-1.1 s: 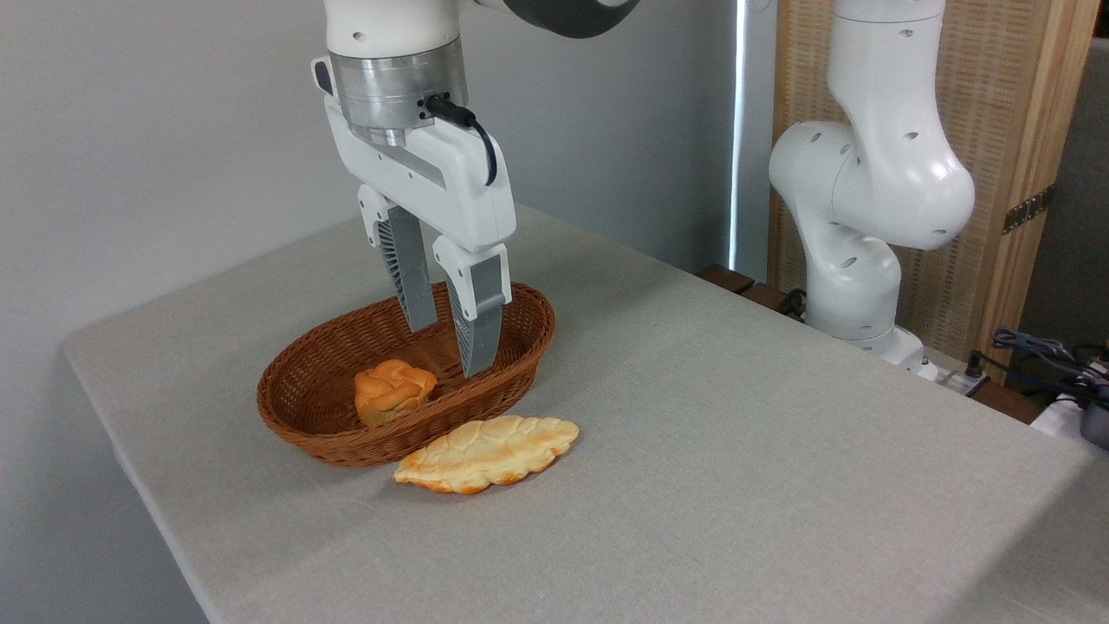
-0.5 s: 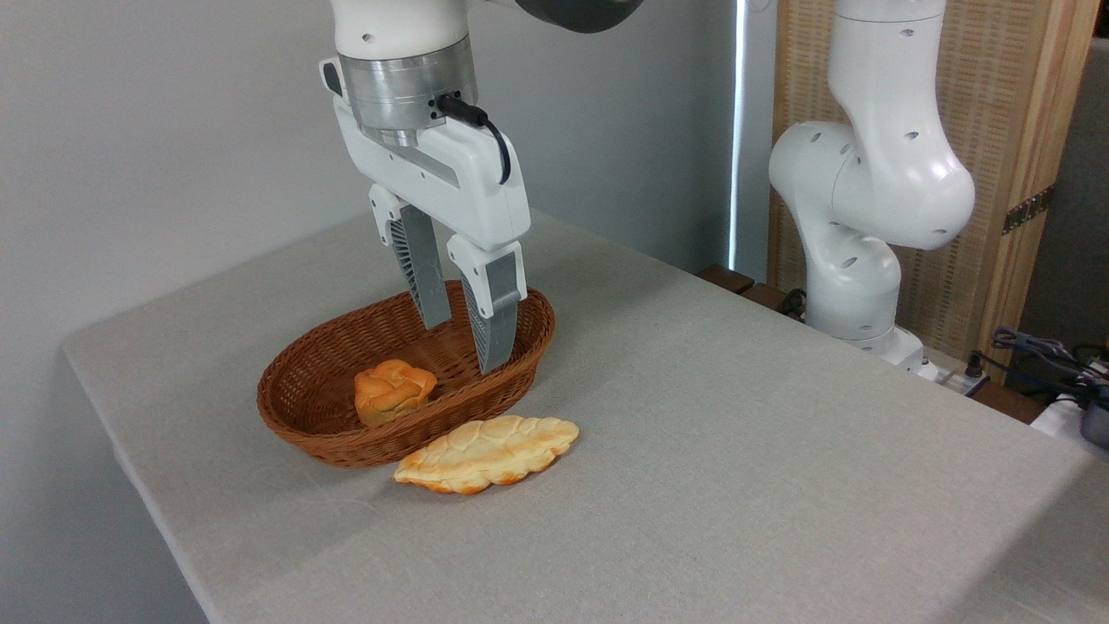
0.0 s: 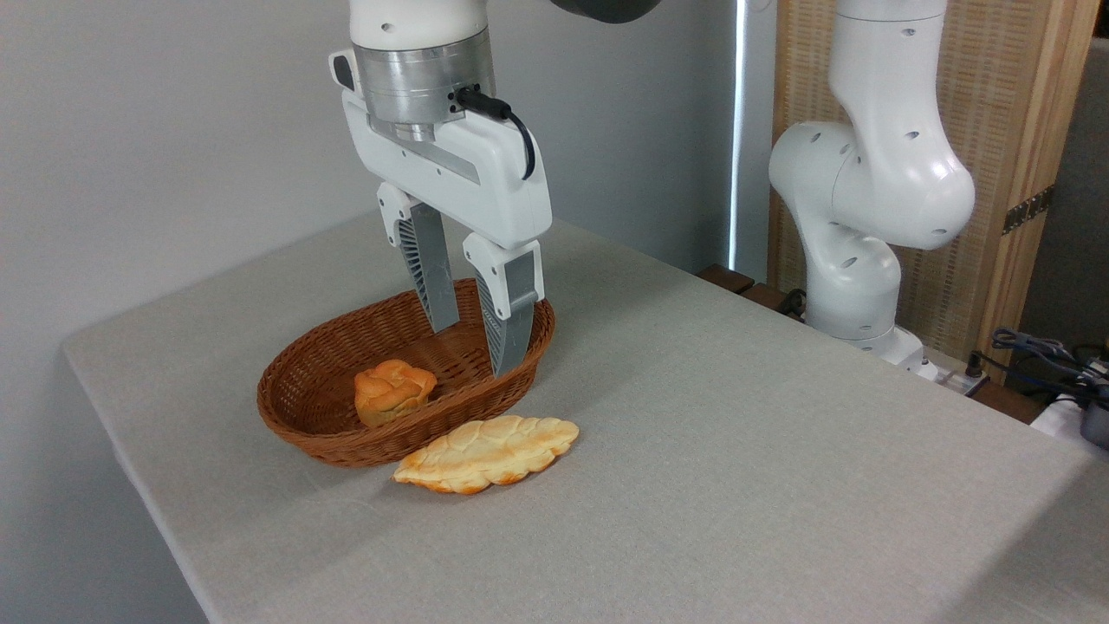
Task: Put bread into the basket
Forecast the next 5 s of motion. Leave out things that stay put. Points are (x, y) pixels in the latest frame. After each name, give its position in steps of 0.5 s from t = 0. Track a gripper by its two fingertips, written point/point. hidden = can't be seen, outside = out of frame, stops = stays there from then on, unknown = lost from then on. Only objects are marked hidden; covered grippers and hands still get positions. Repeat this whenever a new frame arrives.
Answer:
flat leaf-shaped bread: (485, 454) (485, 454) (485, 454) (485, 454) (485, 454) (485, 454) (485, 454) (486, 456) (488, 457) (487, 454) (451, 404)
robot gripper: (445, 328)/(506, 373) (483, 361)/(526, 412) (533, 391)/(562, 443) (547, 403)/(562, 457) (551, 410)/(552, 468) (554, 418)/(542, 478) (548, 418)/(538, 480) (548, 424)/(540, 475) (549, 432)/(544, 465) (546, 423)/(545, 452) (506, 367)/(512, 396)

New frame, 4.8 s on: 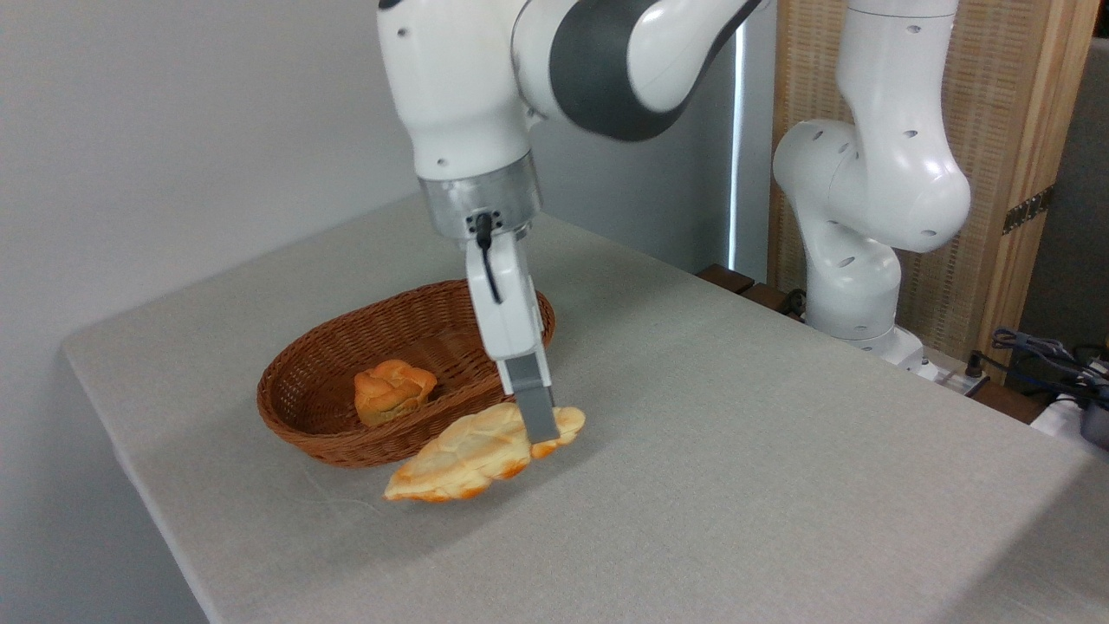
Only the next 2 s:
flat leaf-shaped bread: (482, 452) (405, 331) (420, 345) (434, 360) (445, 371)
robot gripper: (539, 413)/(544, 442) (457, 300)/(463, 326) (462, 311)/(481, 347) (467, 322)/(499, 368) (471, 331)/(513, 385)

